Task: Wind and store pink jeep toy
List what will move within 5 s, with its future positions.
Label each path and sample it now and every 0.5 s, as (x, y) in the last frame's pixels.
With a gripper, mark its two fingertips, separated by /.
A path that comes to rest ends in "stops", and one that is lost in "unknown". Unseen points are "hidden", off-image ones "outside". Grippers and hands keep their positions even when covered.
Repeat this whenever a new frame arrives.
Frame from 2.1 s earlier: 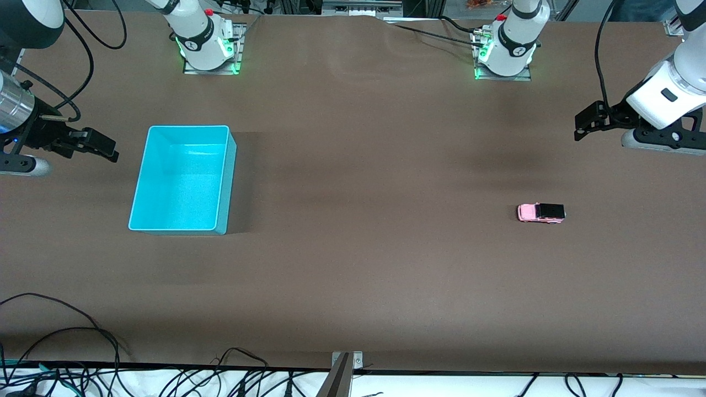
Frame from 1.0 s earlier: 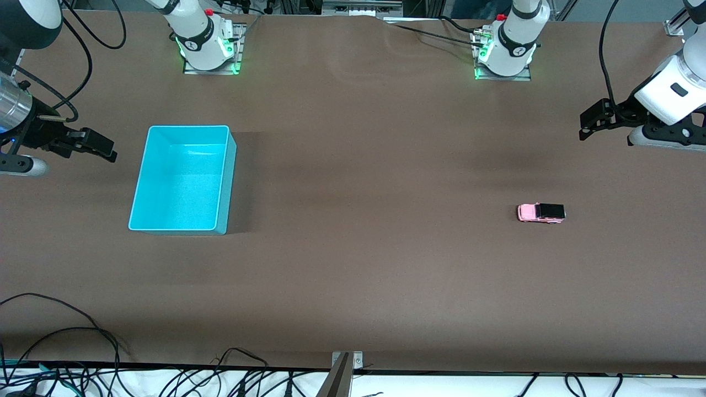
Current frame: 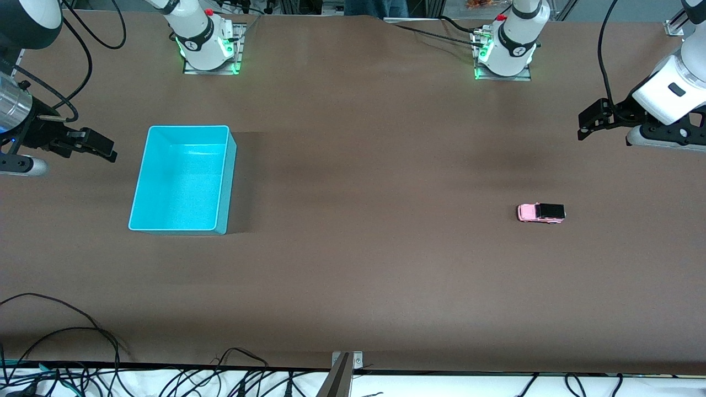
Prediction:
robot's left gripper: (581, 135)/(625, 141) (581, 135)/(625, 141) (581, 135)/(625, 141) (581, 135)/(625, 141) (582, 136)/(625, 141) (581, 136)/(625, 141) (574, 146)/(616, 151) (562, 160)/(599, 174) (575, 170)/(603, 198) (575, 193)/(584, 225) (556, 197)/(560, 227)

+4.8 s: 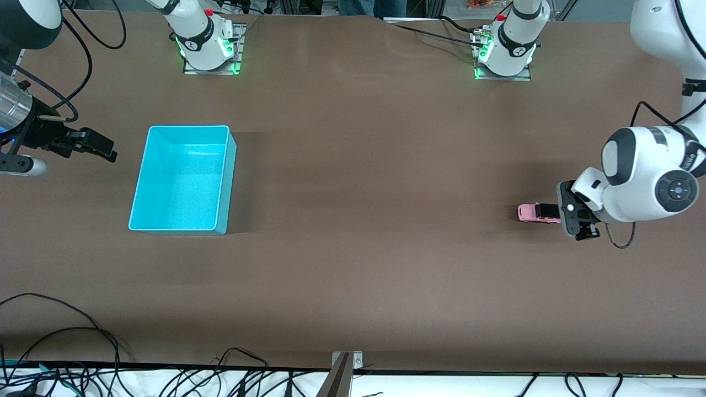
pink toy jeep: (542, 213) (542, 213) (542, 213) (542, 211) (550, 212) (592, 213) (614, 213) (622, 213) (600, 211) (551, 210) (472, 209)
robot's left gripper: (564, 196)/(569, 228) (553, 193)/(555, 222) (548, 194)/(548, 222) (549, 204)/(549, 218) (558, 204)/(559, 218) (601, 204)/(602, 219) (630, 205)/(631, 219) (627, 199)/(629, 222) (647, 193)/(651, 223) (648, 193)/(660, 225) (619, 187)/(637, 219)

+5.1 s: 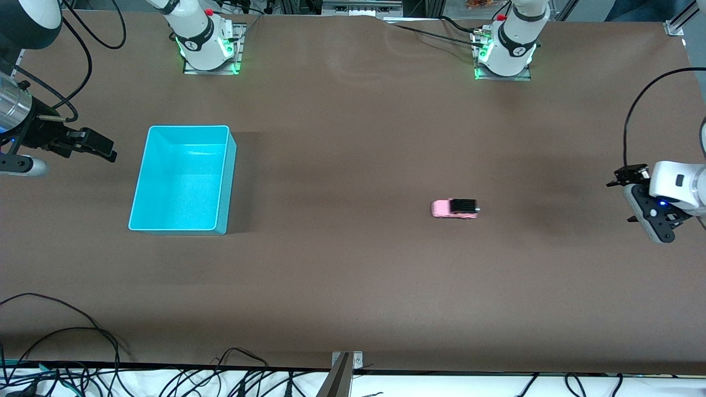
pink toy jeep: (455, 208) (349, 205) (272, 203) (250, 202) (250, 202) (250, 202) (250, 202) (250, 202) (253, 201) (233, 191) (187, 177)
robot's left gripper: (611, 184)/(630, 216) (572, 171)/(598, 201) (546, 165)/(576, 190) (547, 165)/(578, 190) (548, 164)/(585, 183) (566, 157)/(605, 172) (576, 159)/(618, 172) (583, 152)/(627, 160) (581, 148)/(624, 156) stops
robot's right gripper: (72, 154)/(113, 158) (72, 154)/(113, 158) (72, 154)/(113, 158) (72, 154)/(113, 158) (124, 160)/(166, 153) (176, 187)/(200, 158) (228, 206)/(238, 175) (244, 211)/(250, 183) (258, 209)/(260, 192) (233, 200)/(235, 182) (169, 180)/(172, 161)

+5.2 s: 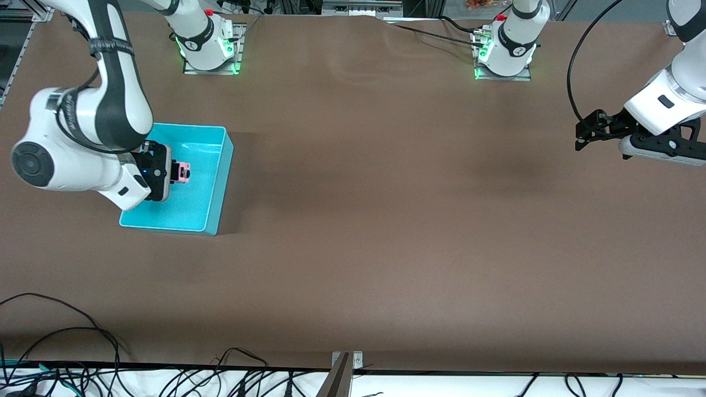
pink toy jeep: (169, 171) (183, 167) stops
robot's left gripper: (579, 146)/(622, 154) (579, 146)/(622, 154) (577, 146)/(620, 154) (577, 144)/(620, 152) (580, 137)/(623, 145) (584, 129)/(628, 137) stops
robot's right gripper: (170, 180)/(172, 162) (186, 175)/(187, 159) (188, 178)/(191, 153) (164, 192)/(173, 160) (105, 180)/(139, 154) (61, 156)/(105, 147) (52, 156)/(98, 149) (45, 153)/(90, 146) (40, 138)/(85, 134) (49, 136)/(94, 136) (52, 134)/(94, 136)

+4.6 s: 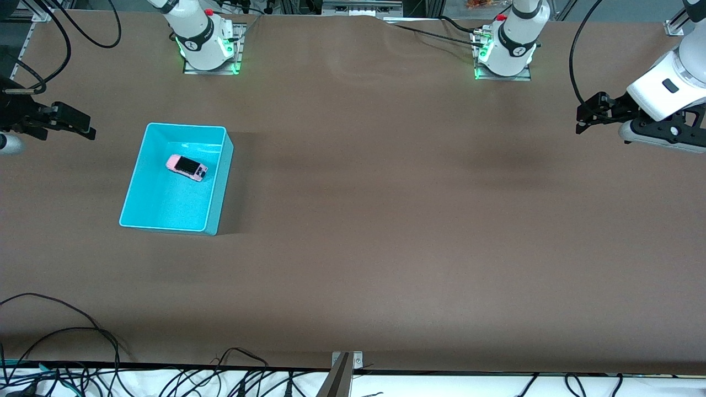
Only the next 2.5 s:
robot's right gripper: (49, 136)/(92, 136) (52, 133)/(94, 137) (52, 137)/(96, 139) (54, 137)/(98, 140) (63, 138)/(105, 139) (62, 139)/(104, 139)

